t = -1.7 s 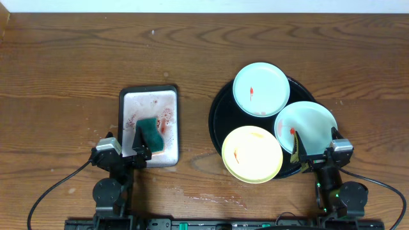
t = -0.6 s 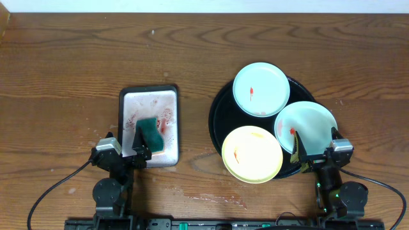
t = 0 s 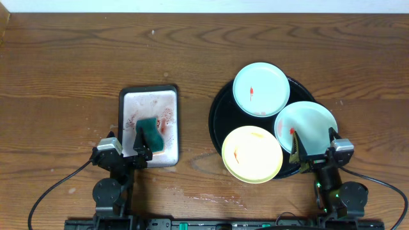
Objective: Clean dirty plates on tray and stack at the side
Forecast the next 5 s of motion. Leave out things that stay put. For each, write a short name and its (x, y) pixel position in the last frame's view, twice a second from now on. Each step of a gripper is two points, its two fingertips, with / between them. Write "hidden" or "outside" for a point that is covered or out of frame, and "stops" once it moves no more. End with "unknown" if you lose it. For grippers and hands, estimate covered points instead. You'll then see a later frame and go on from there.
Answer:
yellow plate: (252, 154) (252, 154) (251, 153) (248, 146) (245, 139) (248, 137) (245, 137) (247, 139) stops
mint green plate: (305, 128) (306, 128) (306, 129) (306, 129) (306, 129) (305, 135) (302, 148) (301, 149) (301, 150) (300, 150) (297, 150)
robot's left gripper: (112, 133)/(138, 128) (114, 127)/(141, 124) (132, 135)/(158, 127) (141, 136)/(166, 130) (149, 136)/(168, 132) (180, 125)/(201, 127) (191, 120)/(217, 121) stops
robot's right gripper: (296, 132)/(329, 129) (286, 136)/(316, 125) (268, 128)/(290, 132) (272, 160)/(283, 163) (273, 140)/(273, 140) (276, 139)/(276, 139) (267, 142)/(273, 142) (270, 141)/(276, 141) (281, 144)/(288, 144) (331, 147)/(339, 153) (329, 154)/(335, 159)

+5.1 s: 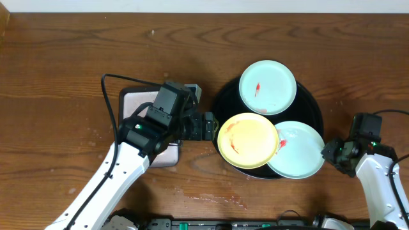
mint green plate: (296, 149) (296, 149) (306, 139) (308, 129) (305, 125) (304, 125) (304, 124) (304, 123) (303, 120) (301, 116) (300, 113)
mint green plate: (268, 88) (268, 88) (268, 88) (266, 86) (263, 85) (261, 85) (263, 83) (262, 83) (257, 83) (251, 85) (249, 86)
robot's left gripper: (190, 122)/(217, 124) (190, 122)/(217, 124) (190, 122)/(217, 124) (190, 122)/(217, 124) (190, 122)/(217, 124) (190, 123)/(217, 124) (197, 126)/(224, 129) (216, 126)/(241, 127) (230, 141)/(246, 140) (183, 132)/(206, 126) (134, 146)/(150, 137)
robot's right gripper: (329, 154)/(335, 159) (328, 153)/(336, 160) (325, 160)/(326, 161) (332, 137)/(340, 143) (297, 148)/(309, 152) (292, 142)/(303, 145) (266, 148)/(273, 149) (270, 143)/(270, 143) (272, 144)/(272, 144) (277, 146)/(284, 147) (277, 143)/(288, 144)

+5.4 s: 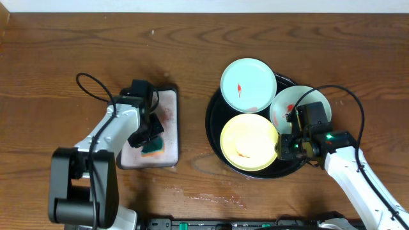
yellow plate: (249, 142) (249, 142) (249, 142) (249, 142) (249, 141) (249, 141) (245, 139) (243, 138) stops
mint green plate: (249, 86) (249, 86) (249, 86) (249, 86) (249, 85) (249, 85) (253, 83) (255, 83) (254, 83) (256, 83) (259, 82)
green sponge: (151, 139) (151, 139) (151, 139) (164, 121) (216, 125) (237, 138) (234, 136) (243, 131) (239, 135) (234, 134) (250, 132)
robot's left gripper: (148, 140)/(149, 139) (139, 139)/(156, 131) (150, 144)/(152, 143) (161, 121)/(163, 121) (213, 125)/(214, 124) (248, 149)/(249, 149) (216, 138)/(218, 138) (246, 131)/(248, 131) (250, 139)/(251, 139) (221, 136)/(223, 136) (249, 133)/(251, 133)
robot's right gripper: (276, 148)/(288, 149) (269, 150)/(294, 153) (269, 150)/(294, 153) (274, 144)/(290, 147) (275, 142)/(275, 142) (275, 142)/(275, 142) (270, 143)/(270, 143) stops

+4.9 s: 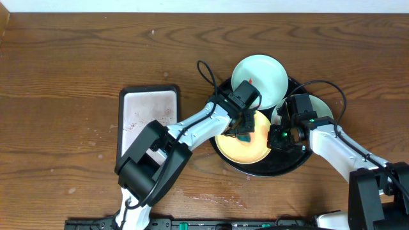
yellow plate: (243, 135) (243, 136) (248, 134) (257, 130) (265, 125) (263, 122) (252, 120) (252, 122) (253, 123) (253, 123) (266, 117)
green sponge: (245, 127) (241, 134) (217, 135) (192, 140) (167, 146) (155, 148) stops
robot's left gripper: (243, 129)/(245, 129) (247, 147)/(249, 147) (216, 120)/(218, 120) (185, 114)/(187, 114) (142, 133)/(152, 131) (128, 127)/(154, 119) (122, 131)/(152, 121) stops
robot's right gripper: (271, 143)/(271, 143) (272, 143)/(272, 143) (271, 143)/(271, 143) (271, 140)/(272, 141) (279, 140)/(279, 140) (302, 115)/(302, 115) (282, 111)/(282, 111) (268, 120)/(268, 120) stops

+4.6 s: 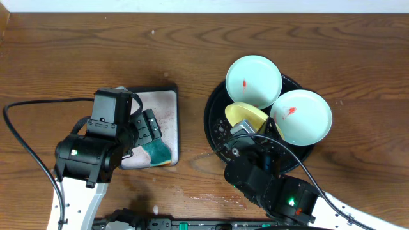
yellow plate: (253, 123) (271, 115) (289, 108) (341, 110) (377, 114) (367, 113) (362, 112) stops
mint green plate: (301, 118) (301, 118) (301, 118) (301, 118) (301, 118) (301, 118) (301, 119) (295, 125) (261, 137) (254, 139) (254, 139)
robot's left gripper: (122, 131)/(152, 121) (122, 131)/(152, 121) (122, 131)/(152, 121) (122, 131)/(152, 121) (122, 131)/(152, 121) (122, 131)/(152, 121) (122, 131)/(152, 121) (122, 131)/(153, 121) (122, 131)/(153, 121) (122, 131)/(153, 121) (144, 149)/(160, 142)
robot's right gripper: (270, 119)/(270, 119) (270, 120)/(270, 120) (290, 124)/(290, 124) (382, 123)/(382, 123) (387, 140)/(387, 140) (356, 111)/(364, 120) (330, 120)/(335, 123) (329, 128)/(329, 128) (286, 139)/(286, 139) (281, 127)/(293, 127) (284, 131)/(296, 130)

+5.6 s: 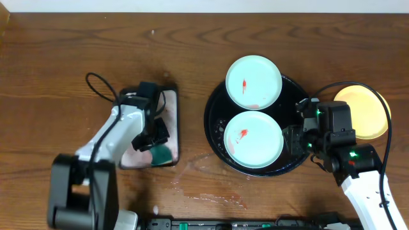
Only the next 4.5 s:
mint green plate: (254, 139) (254, 139) (253, 139) (252, 139) (250, 139) (248, 139) (247, 138) (246, 137) (244, 136) (243, 135)
mint green plate: (254, 82) (254, 82) (254, 82) (254, 82) (255, 82) (255, 82) (257, 82) (258, 82) (260, 81) (263, 81)
green sponge: (157, 148) (157, 148) (164, 136) (186, 122) (214, 131) (239, 138) (249, 139) (250, 142) (241, 138) (236, 132)
robot's left gripper: (151, 147)/(159, 143) (153, 150)/(158, 148) (154, 132)/(155, 132) (197, 112)/(199, 112) (244, 130)/(246, 130) (227, 135)/(229, 135) (242, 132)/(243, 132) (257, 140)/(258, 140) (224, 133)/(225, 133) (250, 128)/(252, 128)
robot's right gripper: (284, 132)/(295, 131) (284, 132)/(295, 131) (280, 135)/(290, 135) (274, 138)/(282, 139) (275, 137)/(275, 137) (273, 138)/(273, 138) stops

